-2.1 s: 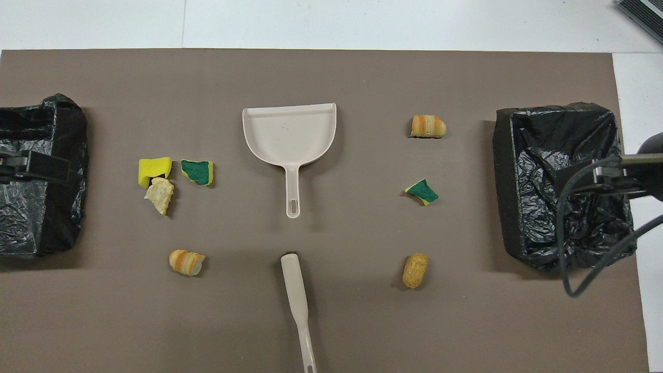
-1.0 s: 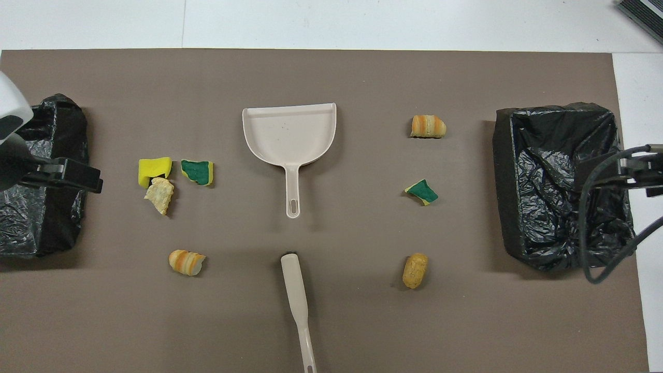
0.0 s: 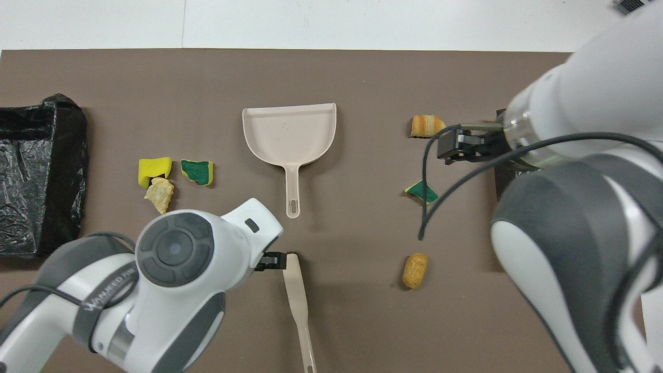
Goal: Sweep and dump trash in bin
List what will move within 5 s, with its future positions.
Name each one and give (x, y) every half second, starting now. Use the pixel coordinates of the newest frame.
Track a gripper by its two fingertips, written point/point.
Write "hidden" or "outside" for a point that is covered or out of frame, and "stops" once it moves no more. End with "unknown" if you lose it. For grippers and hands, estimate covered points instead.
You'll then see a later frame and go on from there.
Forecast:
beige dustpan: (290, 147) (290, 147) (290, 147) (290, 147) (290, 147) (290, 147) (289, 143) (288, 137) (293, 145) (301, 177) (310, 192)
beige hand brush: (298, 311) (298, 311) (298, 311) (298, 311) (298, 311) (298, 311) (297, 310) (284, 307) (239, 281) (179, 225) (121, 180)
robot's left gripper: (273, 263)/(228, 262) (307, 308)/(266, 308) (321, 337)/(281, 336) (318, 336)/(285, 335) (314, 336)/(288, 335) (314, 336)/(288, 335) (307, 336)/(295, 335) (295, 337)/(284, 337) (249, 303)/(237, 304) (171, 241)/(159, 239) (114, 199)/(102, 197)
robot's right gripper: (497, 161)/(440, 156) (369, 158)/(322, 154) (320, 180)/(279, 182) (316, 177)/(277, 184) (317, 185)/(281, 192) (309, 188)/(289, 192) (304, 183)/(292, 187) (329, 161)/(317, 168) (341, 164)/(332, 175) (356, 177)/(354, 191) (361, 177)/(362, 191)

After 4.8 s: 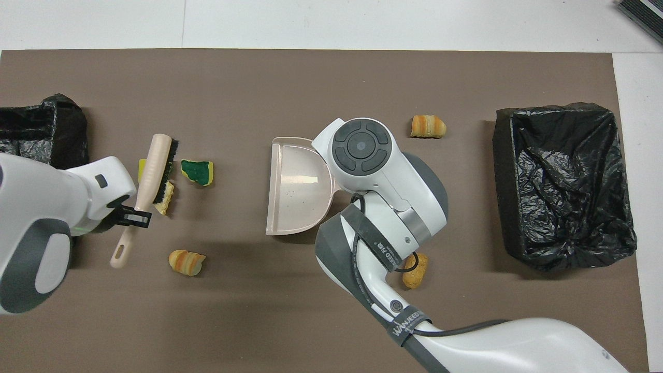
beige dustpan: (310, 189) (315, 193) (322, 194) (322, 194) (321, 195) (319, 196) (314, 194) (301, 193) (294, 195) stops
beige hand brush: (147, 196) (136, 185) (158, 193) (230, 212) (269, 224) (250, 230) (202, 247) (154, 285) (159, 292) (185, 266) (205, 247)
yellow sponge piece: (153, 169) (164, 171) (178, 174) (249, 191) (293, 204) (277, 211) (247, 211) (240, 210) (236, 211) (235, 211) (244, 209)
green and yellow sponge piece: (198, 172) (202, 173) (208, 175) (291, 202) (330, 205) (329, 196) (321, 194) (309, 195) stops
pale pastry scrap: (160, 195) (168, 199) (180, 204) hidden hidden (212, 211) (210, 210) (207, 208) (205, 208) (204, 208) (215, 205)
striped croissant piece: (186, 262) (186, 262) (186, 262) hidden hidden (186, 262) (186, 262) (186, 262) (186, 262) (205, 249) (228, 238)
robot's left gripper: (125, 204)/(114, 202) (121, 203)/(110, 201) (186, 216)/(175, 214) (258, 238)/(249, 236) (282, 246)/(272, 245) (211, 261)/(199, 261) (172, 284)/(160, 286) (148, 314)/(136, 317) (166, 312)/(155, 317) (201, 283)/(191, 287) (222, 246)/(212, 249)
robot's right gripper: (361, 177)/(362, 190) (368, 174)/(369, 187) (372, 172)/(374, 185) (371, 171)/(374, 184) (369, 172)/(372, 185) (368, 173)/(370, 186) (356, 173)/(358, 186) (348, 178)/(349, 191) stops

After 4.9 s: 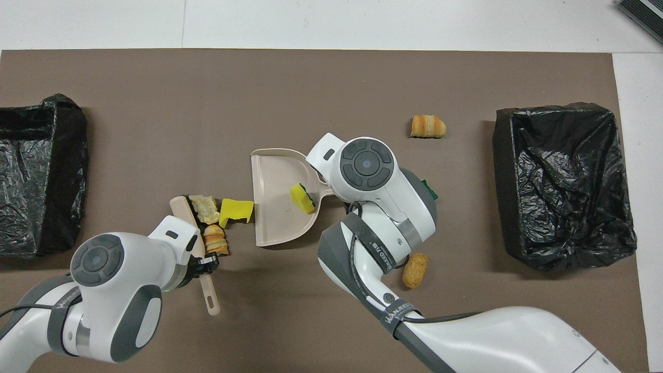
beige dustpan: (293, 195) (293, 195) (293, 195) (293, 195) (293, 190) (308, 173) (370, 165) (508, 174) (562, 178) (592, 181) (599, 185)
beige hand brush: (196, 251) (246, 232) (269, 233) (275, 232) (247, 230) (221, 235) (244, 260) (268, 286) (275, 292) stops
yellow sponge piece: (235, 211) (283, 199) (293, 188) (293, 190) (291, 188) (306, 174) (371, 165) (500, 182) (548, 187) (572, 188) (556, 193)
green and yellow sponge piece: (302, 198) (311, 195) (313, 193) (313, 192) (312, 188) (330, 174) (396, 164) (531, 171) (583, 175) (610, 178) (591, 181)
pale pastry scrap: (205, 208) (259, 193) (279, 184) (286, 180) (286, 176) (303, 160) (362, 154) (479, 167) (524, 172) (548, 174) (538, 172)
striped croissant piece: (215, 240) (282, 225) (297, 219) (301, 218) (299, 214) (312, 200) (375, 197) (510, 206) (557, 209) (579, 211) (560, 215)
robot's left gripper: (217, 251)/(207, 255) (257, 244)/(247, 246) (287, 249)/(277, 251) (253, 244)/(242, 246) (230, 250)/(218, 251) (227, 257)/(215, 258) (260, 289)/(249, 289) (279, 309)/(268, 309) (280, 310)/(269, 310) (286, 304)/(262, 305) (262, 261)/(221, 266)
robot's right gripper: (345, 180)/(347, 193) (345, 180)/(347, 193) (346, 180)/(347, 193) (344, 178)/(345, 190) (346, 174)/(347, 187) (374, 163)/(373, 177) (465, 158)/(464, 174) (591, 163)/(592, 179) outside outside outside

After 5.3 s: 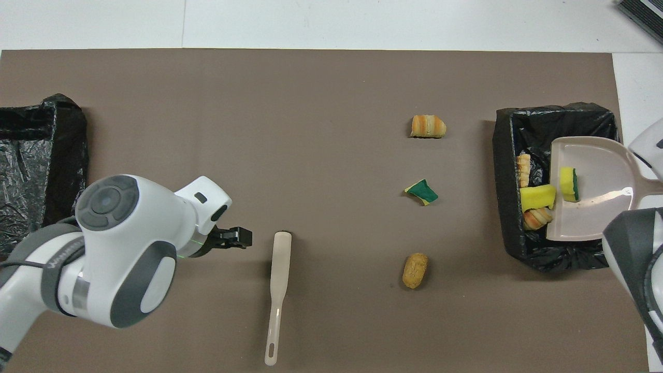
beige dustpan: (599, 189) (623, 181) (629, 169) (564, 142) (479, 114) (410, 108) (341, 130) (296, 146) (276, 160) (279, 165) (281, 164)
green and yellow sponge piece: (569, 183) (566, 195) (564, 204) (564, 204) (564, 204) hidden (564, 204) stops
robot's left gripper: (219, 220)/(177, 222) (161, 182)/(115, 182) (104, 167)/(52, 169) (78, 176)/(23, 179) (77, 181)/(19, 182) (80, 169)/(23, 169) (89, 173)/(34, 170) (94, 177)/(40, 173) stops
robot's right gripper: outside outside outside (641, 164)/(629, 180) (519, 165)/(502, 173) (386, 174)/(370, 176) (311, 193)/(297, 194) (285, 206)/(272, 208) (284, 211)/(271, 212) (286, 210)/(273, 211) (292, 201)/(273, 202)

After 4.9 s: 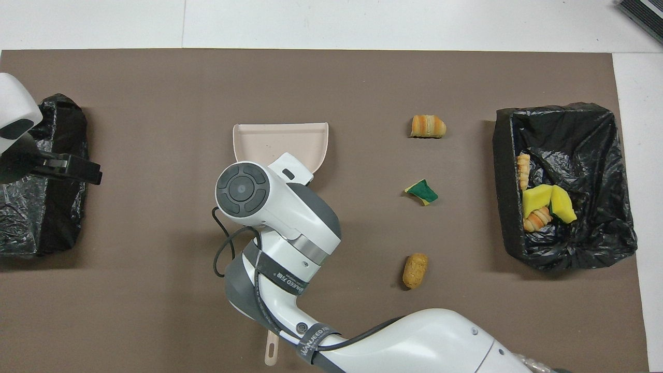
beige dustpan: (281, 164) (281, 164) (281, 164) (281, 164) (281, 164) (281, 164) (283, 164) (287, 157) (262, 128) (233, 128) (198, 151)
robot's left gripper: (95, 177)/(42, 171) (114, 184)/(64, 178) (186, 216)/(140, 207) (256, 217)/(212, 212) (295, 201)/(255, 200) (303, 210)/(270, 209) (297, 214)/(274, 213) (289, 209)/(276, 208) (243, 177)/(230, 172) (178, 165)/(170, 154) (125, 165)/(125, 152)
robot's right gripper: (290, 204)/(272, 205) (319, 177)/(282, 174) (409, 141)/(359, 128) (504, 165)/(442, 152) (550, 184)/(485, 177) (568, 185)/(506, 180) (574, 185)/(512, 181) (584, 184)/(521, 180) (607, 179)/(541, 176) (617, 176)/(552, 175) (576, 185)/(512, 182)

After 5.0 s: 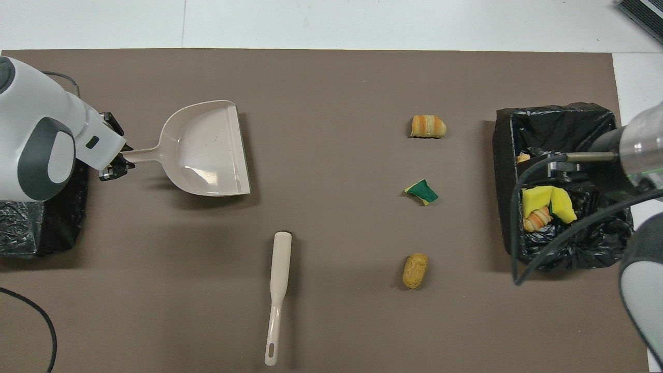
beige dustpan: (199, 150) (185, 179) (193, 189) (195, 192) (196, 192) (197, 192) (198, 192) (200, 191) (214, 190) (249, 194) (269, 198)
beige hand brush: (278, 293) (278, 293) (278, 293) (278, 293) (278, 293) (278, 293) (277, 292) (293, 287) (348, 288) (401, 305) (410, 306)
robot's left gripper: (126, 165)/(125, 151) (113, 173)/(116, 160) (122, 183)/(125, 169) (123, 187)/(126, 173) (125, 188)/(127, 174) (125, 188)/(127, 175) (126, 189)/(128, 175) (128, 189)/(130, 175) (139, 190)/(139, 176) (189, 207)/(187, 194) (218, 220)/(215, 206)
robot's right gripper: (580, 184)/(516, 181) (448, 233)/(389, 224) (331, 290)/(283, 279) (290, 320)/(250, 309) (301, 333)/(264, 325) (289, 329)/(260, 324) (275, 325)/(263, 323) (278, 317)/(268, 315) (332, 329)/(322, 322) (384, 336)/(377, 327) (384, 320)/(378, 310)

